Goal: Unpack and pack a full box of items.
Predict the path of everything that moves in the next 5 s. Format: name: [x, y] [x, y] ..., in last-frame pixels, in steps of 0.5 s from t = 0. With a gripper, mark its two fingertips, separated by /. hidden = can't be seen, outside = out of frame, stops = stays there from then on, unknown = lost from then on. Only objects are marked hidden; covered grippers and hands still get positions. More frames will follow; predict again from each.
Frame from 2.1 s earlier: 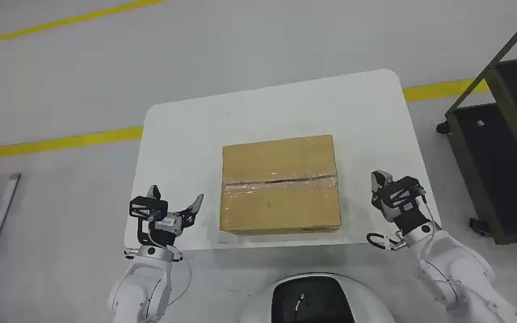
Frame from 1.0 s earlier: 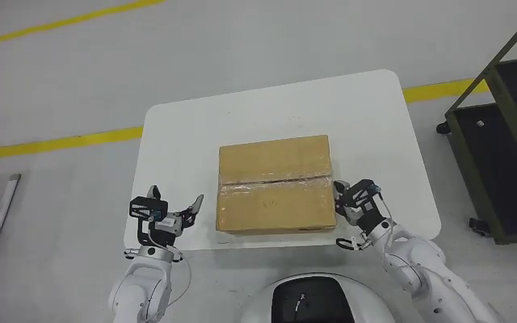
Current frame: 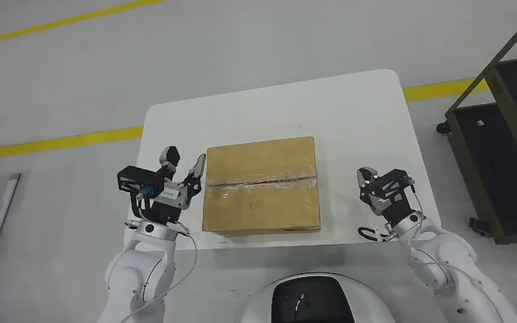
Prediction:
clear tape strip: [261, 183] [261, 183] [261, 183] [261, 183] [261, 183] [261, 183] [261, 183] [250, 182] [240, 182] [229, 181] [193, 174]
robot's left gripper: [169, 148]/[207, 157] [199, 146]/[254, 170] [243, 149]/[296, 188] [280, 158]/[324, 205] [289, 160]/[324, 211] [292, 158]/[319, 207] [291, 158]/[310, 197] [297, 168]/[308, 189] [292, 169]/[292, 170] [242, 149]/[243, 149] [174, 150]/[175, 150]
robot's right gripper: [357, 170]/[357, 170] [365, 171]/[366, 171] [368, 171]/[368, 171] [368, 173]/[369, 173] [363, 175]/[363, 175] [366, 175]/[366, 174] [368, 174]/[368, 174] [367, 175]/[367, 175] [364, 169]/[364, 169] [342, 158]/[342, 158] [305, 167]/[305, 166]

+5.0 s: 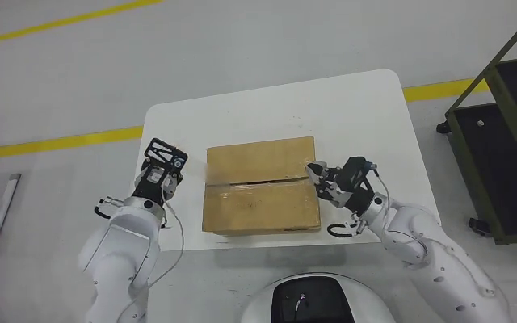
clear tape strip: [193, 174] [160, 179] [155, 183] [163, 191] [184, 193] [191, 198] hidden hidden hidden hidden hidden
robot's left gripper: [174, 150]/[175, 150] [124, 156]/[125, 156] [108, 164]/[109, 164] [84, 170]/[121, 177] [43, 176]/[113, 178] [121, 142]/[181, 164] [249, 142]/[286, 190] [257, 142]/[274, 191] [252, 138]/[264, 182] [269, 153]/[270, 154] [270, 125]/[276, 151]
robot's right gripper: [305, 167]/[305, 166] [298, 169]/[298, 168] [298, 170]/[298, 169] [298, 170]/[298, 169] [299, 169]/[299, 169] [312, 156]/[313, 155] [351, 153]/[356, 150] [363, 158]/[368, 154] [364, 158]/[370, 154] stops

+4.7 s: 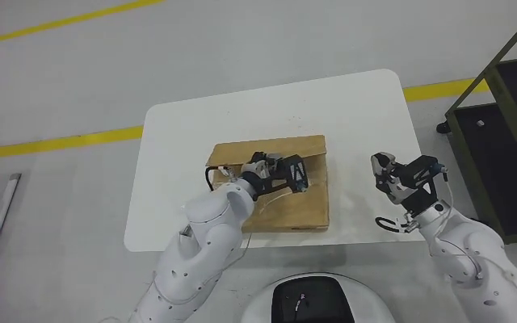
robot's left gripper: [275, 154]/[275, 155] [263, 93]/[273, 138] [267, 63]/[270, 114] [273, 78]/[275, 126] [248, 85]/[278, 132] [194, 136]/[244, 168] [188, 139]/[240, 170] stops
robot's right gripper: [369, 157]/[373, 154] [369, 157]/[374, 155] [373, 156]/[378, 154] [373, 156]/[378, 153] [373, 148]/[383, 141] [346, 171]/[347, 170] [344, 173]/[344, 173] [327, 170]/[328, 170] [325, 173]/[325, 173] [327, 174]/[329, 167] [319, 183]/[322, 171]

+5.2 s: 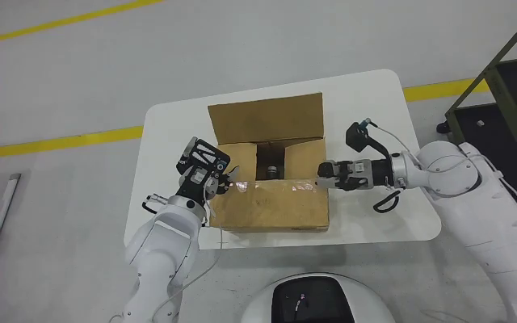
brown cardboard box: [271, 178] [270, 179] [270, 180] [270, 181] [268, 177] [264, 170] [264, 169] [265, 169] [265, 170] [266, 171] [266, 174]
robot's left gripper: [188, 139]/[240, 170] [188, 139]/[240, 170] [188, 139]/[240, 170] [188, 139]/[240, 170] [188, 139]/[240, 170] [180, 130]/[234, 160] [202, 138]/[244, 178] [223, 148]/[259, 197] [240, 162]/[272, 216] [217, 161]/[254, 211] [209, 154]/[250, 201]
robot's right gripper: [316, 186]/[319, 173] [312, 194]/[314, 181] [316, 201]/[318, 189] [309, 212]/[311, 200] [308, 186]/[308, 185] [311, 188]/[311, 187] [313, 192]/[313, 191] [326, 199]/[331, 143] [311, 194]/[317, 159] [297, 214]/[297, 213] [296, 236]/[296, 236]

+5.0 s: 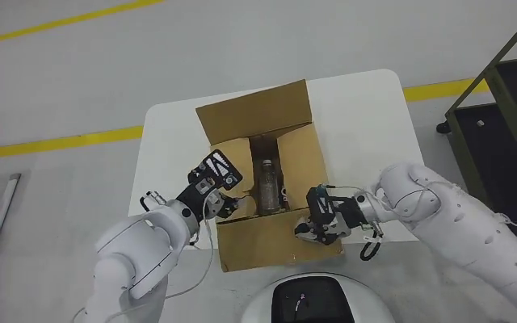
brown cardboard box: [266, 174] [266, 174] [265, 175] [263, 176] [261, 177] [262, 175] [272, 172] [279, 171] stops
clear plastic bottle: [269, 187] [269, 187] [268, 188] [266, 189] [263, 190] [263, 186] [272, 183] [279, 183] stops
white spray bottle: hidden hidden hidden hidden hidden hidden [246, 186] [263, 187] stops
robot's left gripper: [209, 154]/[250, 201] [213, 150]/[256, 191] [216, 156]/[254, 194] [216, 158]/[254, 195] [219, 165]/[250, 195] [225, 171]/[226, 171] [227, 158]/[228, 158] [196, 156]/[225, 164] [154, 151]/[206, 172] [157, 162]/[206, 183] [156, 169]/[204, 188]
robot's right gripper: [296, 236]/[296, 236] [331, 155]/[331, 155] [327, 182]/[328, 182] [326, 176]/[326, 176] [305, 176]/[305, 176] [296, 179]/[296, 179] [299, 171]/[299, 171] [301, 177]/[301, 176] [303, 176]/[303, 176] [309, 161]/[309, 161] [359, 150]/[359, 150]

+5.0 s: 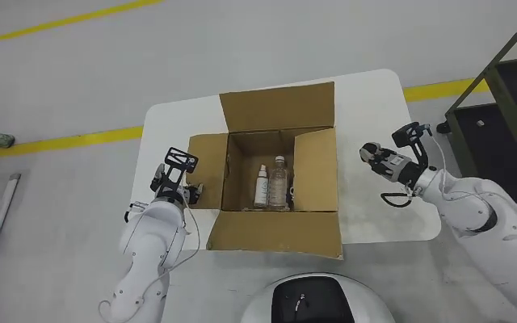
brown cardboard box: [278, 171] [271, 170] [265, 170] [260, 170] stops
clear plastic bottle: [278, 183] [273, 184] [268, 184] [263, 184] stops
white spray bottle: [261, 187] [257, 188] [245, 190] [234, 193] [232, 193] [232, 193] [232, 193] [232, 193] [232, 193] hidden [232, 193]
small black and silver part: [296, 193] [291, 192] [286, 191] [281, 191] stops
robot's left gripper: [156, 169]/[204, 188] [142, 156]/[197, 174] [173, 143]/[229, 164] [225, 158]/[270, 175] [249, 168]/[287, 172] [266, 177]/[298, 167] [264, 176]/[294, 162] [275, 178]/[298, 157] [288, 155]/[309, 137] [326, 154]/[355, 143] [337, 163]/[368, 154]
robot's right gripper: [359, 150]/[359, 150] [326, 158]/[326, 158] [314, 158]/[314, 158] [333, 159]/[334, 159] [342, 161]/[343, 161] [347, 159]/[347, 159] [332, 161]/[332, 161] [316, 170]/[316, 170] [330, 155]/[336, 151] [369, 129]/[390, 125] [382, 108]/[388, 120]

